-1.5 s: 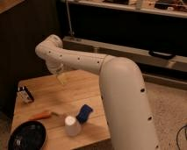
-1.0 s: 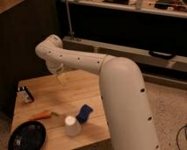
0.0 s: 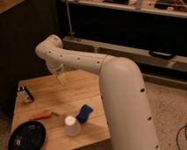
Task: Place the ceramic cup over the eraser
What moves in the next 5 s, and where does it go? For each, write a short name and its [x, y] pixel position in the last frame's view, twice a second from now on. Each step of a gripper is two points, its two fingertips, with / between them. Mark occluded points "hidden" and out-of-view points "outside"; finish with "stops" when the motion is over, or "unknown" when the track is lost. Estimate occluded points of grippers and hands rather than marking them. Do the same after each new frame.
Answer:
robot's right gripper: [53, 71]/[65, 85] [53, 71]/[65, 85] [61, 68]/[70, 84] [63, 68]/[71, 84] [63, 68]/[71, 84] [63, 68]/[71, 85] [64, 70]/[72, 86] stops

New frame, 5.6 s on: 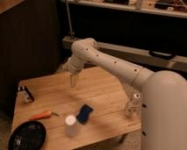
robot's right gripper: [65, 69]/[73, 86] [74, 66]/[73, 84] [80, 66]/[73, 82] [81, 66]/[74, 82] [84, 64]/[74, 79] [91, 67]/[73, 74] [93, 68]/[74, 72] [97, 72]/[80, 67] [101, 80]/[87, 66] [100, 82]/[87, 67] [98, 82]/[88, 64]

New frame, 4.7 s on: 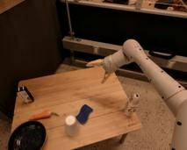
robot's right gripper: [100, 82]/[87, 67] [95, 84]/[87, 65] [96, 91]/[86, 72] [97, 100]/[82, 83] [90, 112]/[75, 94] [84, 123]/[70, 104] [79, 126]/[64, 107] [78, 132]/[64, 113] [76, 132]/[62, 114] [73, 128]/[63, 117] [74, 128]/[63, 116]

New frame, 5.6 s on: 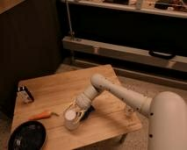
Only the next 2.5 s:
white ceramic cup: [71, 120] [72, 100] [71, 88] [68, 87] [67, 86] [66, 86]
robot's right gripper: [70, 121]/[66, 117] [74, 98]/[70, 95] [69, 83]/[65, 80] [68, 86]/[64, 83] [63, 84]/[60, 81] [63, 86]/[60, 82]

